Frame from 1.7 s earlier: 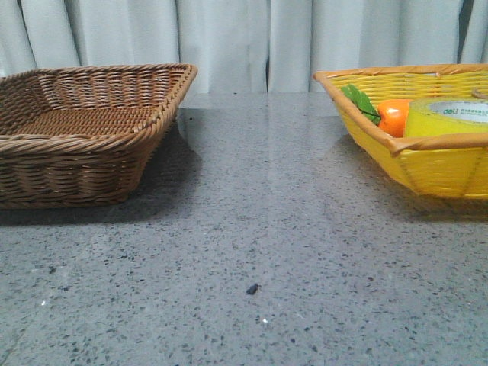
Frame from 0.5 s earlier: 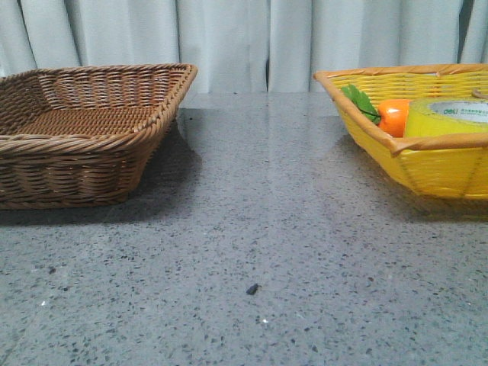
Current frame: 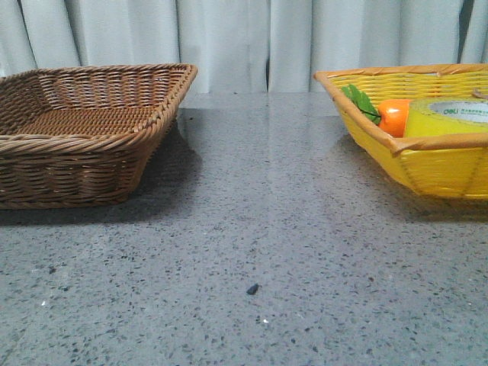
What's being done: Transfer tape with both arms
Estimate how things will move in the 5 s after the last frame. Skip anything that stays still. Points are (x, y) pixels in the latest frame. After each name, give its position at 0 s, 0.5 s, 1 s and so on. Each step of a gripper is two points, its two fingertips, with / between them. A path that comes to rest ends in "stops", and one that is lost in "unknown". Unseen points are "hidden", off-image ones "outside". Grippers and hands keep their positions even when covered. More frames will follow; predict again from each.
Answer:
yellow tape roll: (467, 140) (467, 140) (467, 140) (467, 140) (467, 140) (467, 140) (467, 140) (467, 140) (468, 142) (471, 141) (445, 140)
robot's right gripper: outside outside outside outside outside outside outside (475, 92)/outside (426, 163)/(466, 159) (434, 170)/(447, 168) (427, 106)/(440, 105)

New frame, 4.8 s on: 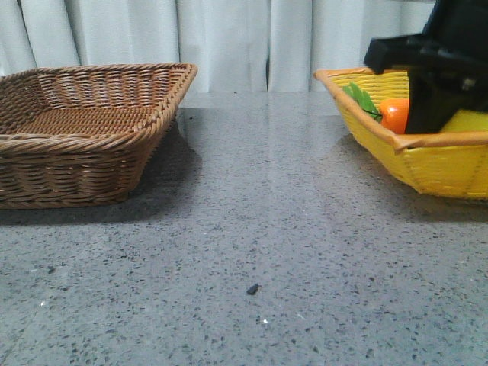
yellow tape roll: (473, 136) (403, 146) (332, 156) (262, 166) (262, 166) (261, 166) (260, 165) (260, 165) (260, 165) (251, 164) (249, 154)
robot's left gripper: outside outside outside outside outside outside (14, 8)/outside (238, 80)/(291, 76) (294, 158)/(341, 176) (306, 194)/(331, 207) (311, 184)/(328, 192)
robot's right gripper: (439, 159)/(452, 157) (332, 29)/(345, 29) (237, 142)/(250, 139) (227, 185)/(250, 178) (239, 111)/(251, 109) outside outside stops

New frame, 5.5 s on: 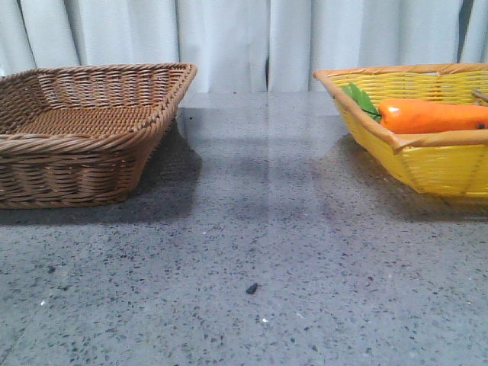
yellow tape roll: hidden (43, 69) (69, 136) stops
robot's left gripper: outside (117, 99)/(131, 103) (134, 152)/(152, 156) (107, 30)/(130, 31) outside outside stops

